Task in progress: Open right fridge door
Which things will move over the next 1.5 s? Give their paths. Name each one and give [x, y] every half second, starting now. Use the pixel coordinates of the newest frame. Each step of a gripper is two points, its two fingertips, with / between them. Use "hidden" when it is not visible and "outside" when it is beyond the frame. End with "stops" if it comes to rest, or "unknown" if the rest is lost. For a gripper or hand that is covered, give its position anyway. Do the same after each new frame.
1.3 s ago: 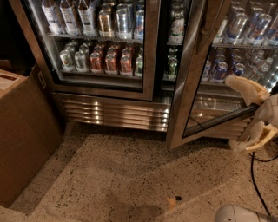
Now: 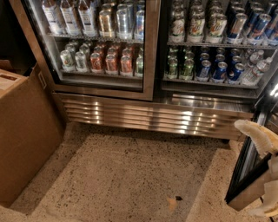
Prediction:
steel-framed glass fridge door: [260, 156] [264, 159] [268, 149] [271, 137]
robot gripper: [235, 124]/[249, 213] [241, 137]/[257, 220] [242, 139]/[258, 220] [241, 138]/[257, 220]

